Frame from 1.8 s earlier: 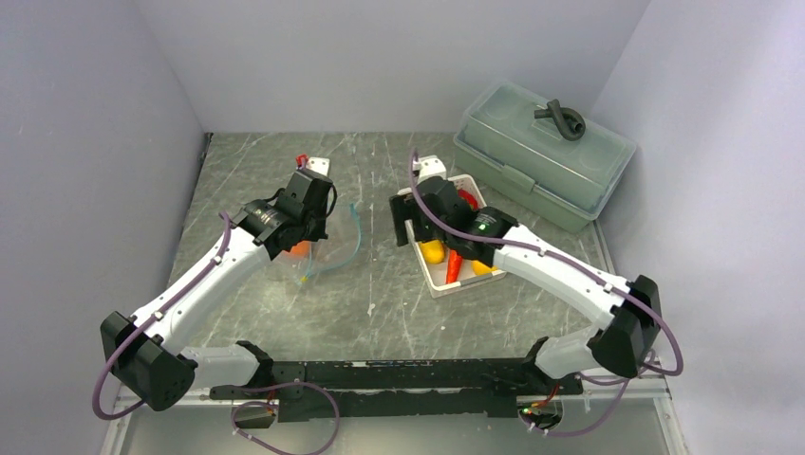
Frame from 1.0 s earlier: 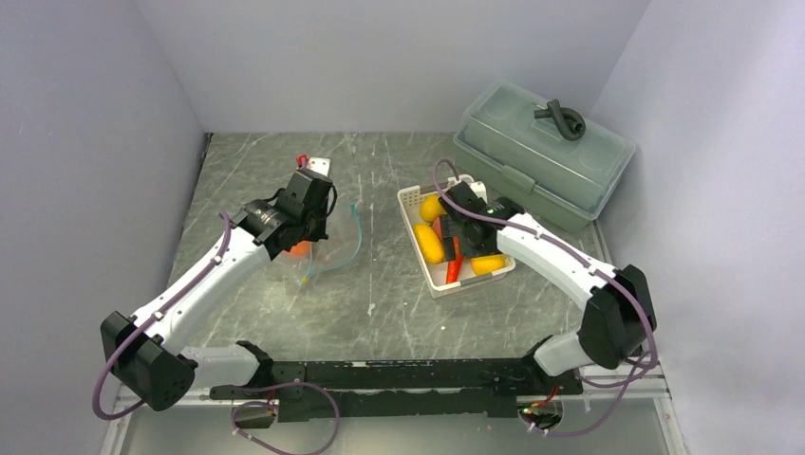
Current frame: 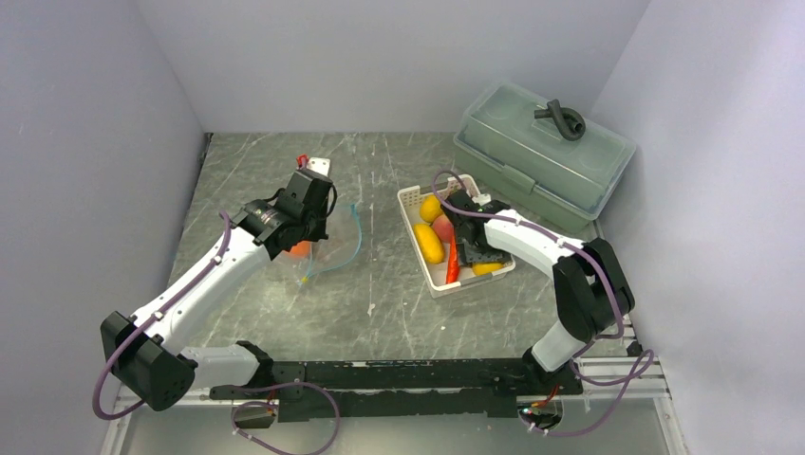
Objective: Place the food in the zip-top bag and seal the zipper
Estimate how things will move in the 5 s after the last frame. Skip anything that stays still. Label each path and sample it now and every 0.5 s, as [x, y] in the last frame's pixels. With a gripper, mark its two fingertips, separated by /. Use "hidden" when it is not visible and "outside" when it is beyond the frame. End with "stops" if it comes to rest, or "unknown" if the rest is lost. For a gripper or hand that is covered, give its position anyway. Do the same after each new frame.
plump yellow lemon: [487, 261] [487, 250] [450, 223] [398, 222] [360, 229] [345, 239] [327, 243] [321, 242] stops
robot's right gripper: [475, 264]/[502, 260] [476, 246]/[503, 245] [441, 221]/[468, 222] [386, 224]/[410, 219] [348, 232]/[371, 225] [336, 243]/[358, 236] [330, 243]/[359, 234] [345, 229]/[375, 219] [388, 229]/[421, 221] [429, 226]/[454, 223] [428, 239]/[447, 237]

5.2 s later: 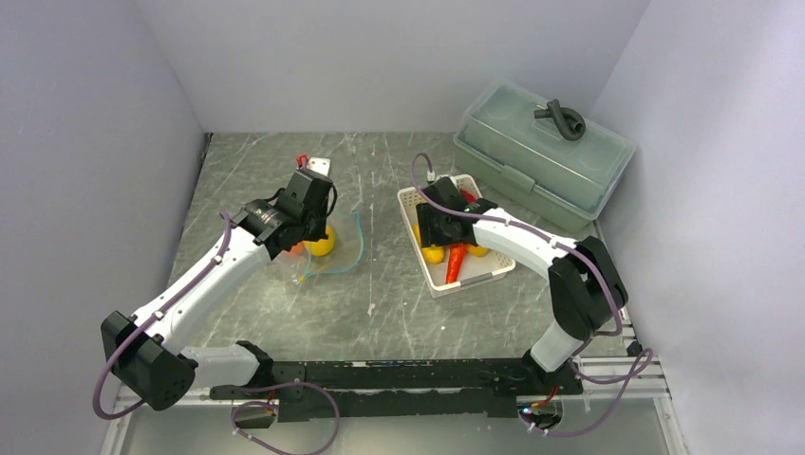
elongated yellow mango: [429, 244] [431, 241] [434, 236] [436, 226] [426, 222] [390, 235] [360, 244] [349, 240] [342, 243] [335, 249] [329, 255]
robot's right gripper: [426, 241]/[446, 238] [421, 246]/[445, 243] [423, 247]/[443, 244] [430, 231]/[452, 228] [417, 236]/[437, 229] [378, 257]/[394, 246] [355, 255]/[372, 247] [341, 250]/[359, 245] [333, 246]/[352, 245] [322, 244]/[346, 243] [323, 242]/[349, 240]

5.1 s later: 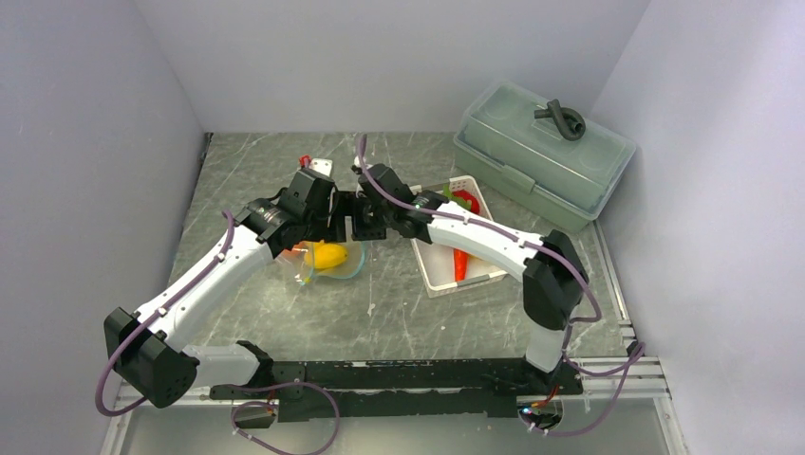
clear zip-top bag with blue zipper: [322, 249] [322, 249] [322, 249] [322, 249] [324, 242] [334, 234] [349, 234] [361, 248] [356, 221] [348, 226] [342, 235]
deep orange round fruit: [293, 246] [293, 246] [293, 246] [293, 246] [297, 245] [314, 247] [337, 253] [347, 255] [346, 238] [333, 245] [322, 255]
plump yellow lemon: [320, 235] [320, 235] [320, 235] [320, 235] [325, 231] [337, 227] [352, 226] [363, 227] [357, 209] [342, 219] [338, 229]
elongated yellow mango: [327, 256] [327, 256] [327, 256] [327, 256] [332, 251] [346, 245] [363, 241] [377, 246] [373, 226] [359, 236] [351, 249]
robot's left gripper: [317, 228]/[317, 228] [317, 228]/[317, 228] [317, 228]/[317, 228] [317, 228]/[317, 228] [314, 227]/[314, 227] [310, 213]/[310, 213] [318, 219]/[318, 219] [325, 264]/[325, 264] [324, 210]/[324, 210] [321, 231]/[321, 231] [322, 230]/[322, 230]
robot's right gripper: [326, 240]/[352, 238] [348, 244]/[372, 242] [356, 253]/[373, 252] [354, 258]/[361, 258] [360, 252]/[361, 252] [359, 222]/[359, 222] [376, 217]/[376, 217] [386, 251]/[387, 251] [385, 201]/[385, 201] [384, 222]/[384, 222] [381, 232]/[385, 231]

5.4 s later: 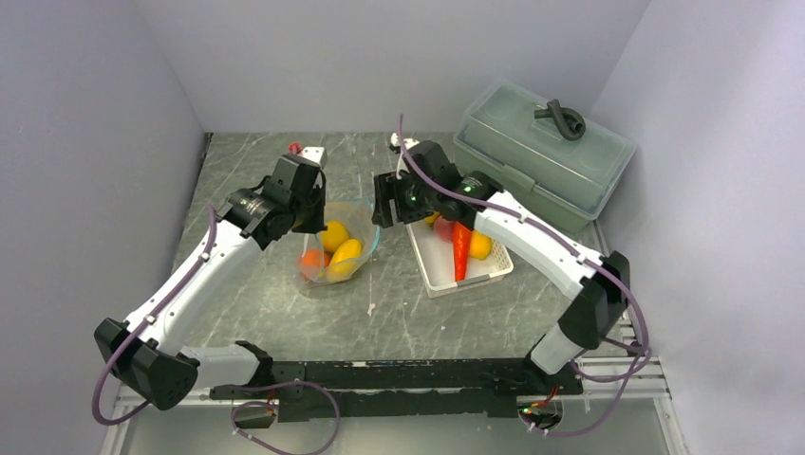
toy carrot with green leaves: [460, 238] [460, 238] [460, 238] [460, 238] [463, 234] [466, 229] [461, 213] [426, 196] [384, 184] [358, 193] [345, 206]
robot's right gripper: [375, 219]/[400, 213] [422, 203]/[451, 200] [449, 235]/[474, 235] [453, 237]/[474, 238] [455, 239]/[470, 240] [460, 232]/[475, 234] [460, 209]/[475, 212] [417, 193]/[431, 196] [379, 182]/[390, 186] [354, 195]/[366, 199] [338, 200]/[351, 203]

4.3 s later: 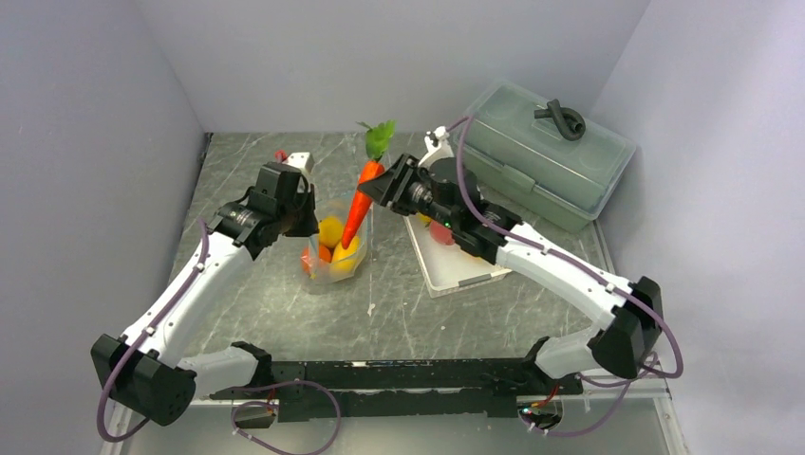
clear zip-top bag with blue zipper: [336, 241] [335, 243] [335, 243] [334, 246] [333, 252] [332, 258] [329, 268] [324, 272] [320, 265] [314, 256] [320, 256]
deep orange round fruit: [316, 259] [313, 260] [312, 260] [312, 262] [312, 264] [312, 267] [308, 280] [306, 278] [300, 270] [290, 262] [299, 270]
plump yellow lemon: [332, 231] [332, 230] [331, 230] [331, 233] [332, 238] [333, 243] [334, 256] [333, 263] [325, 249] [314, 241] [312, 240]
elongated yellow mango: [346, 256] [346, 255] [346, 255] [345, 258] [344, 262] [342, 267] [340, 287] [335, 288] [331, 278] [315, 259] [323, 263]
toy carrot with green leaves: [365, 187] [347, 202] [342, 212] [341, 221] [341, 232] [341, 241] [333, 257] [323, 264] [327, 256] [333, 241] [337, 238]
robot's right gripper: [362, 186]/[373, 190] [344, 199]/[357, 203] [336, 211]/[350, 215] [334, 222]/[349, 225] [326, 230]/[341, 234] [337, 242]/[351, 246] [329, 259]/[344, 259] [314, 264]/[328, 264] [321, 251]/[335, 254] [327, 235]/[341, 240] [322, 231]/[347, 240]

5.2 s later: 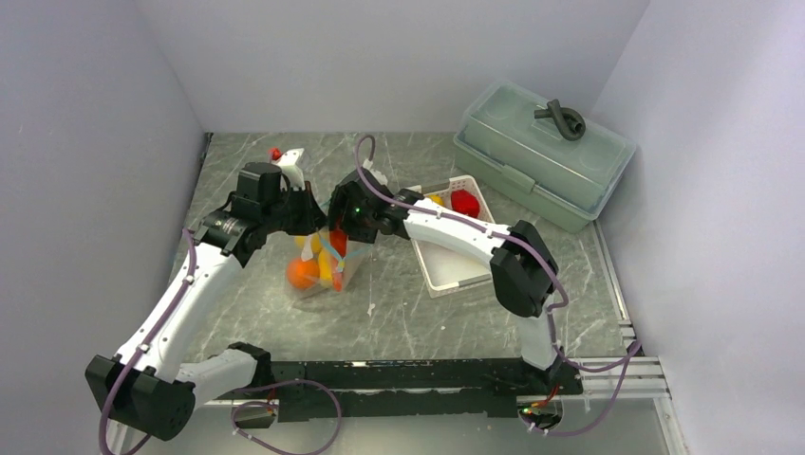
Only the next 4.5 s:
clear zip-top bag with blue zipper: [322, 256] [326, 251] [325, 253] [316, 253] [311, 254] [313, 253] [314, 251] [314, 251] [322, 245] [333, 240]
deep orange round fruit: [302, 273] [307, 272] [306, 271] [294, 271] [288, 271] [289, 271] [289, 271] [289, 271] [302, 270] [320, 271]
elongated yellow mango: [326, 264] [330, 264] [328, 264] [318, 264] [311, 264] [312, 264] [312, 264] [312, 264] [324, 259] [339, 255]
robot's left gripper: [327, 220]/[327, 220] [323, 219]/[323, 219] [322, 219]/[322, 219] [322, 219]/[322, 219] [323, 219]/[323, 219] [321, 220]/[321, 220] [320, 219]/[320, 219] [321, 219]/[321, 219] [315, 218]/[315, 218] [299, 219]/[299, 219]
robot's right gripper: [323, 229]/[349, 237] [329, 222]/[356, 227] [347, 226]/[350, 227] [342, 232]/[345, 232] [335, 241]/[339, 241] [342, 228]/[349, 228] [349, 223]/[364, 222] [349, 241]/[357, 241] [355, 230]/[355, 230] [371, 217]/[371, 217]

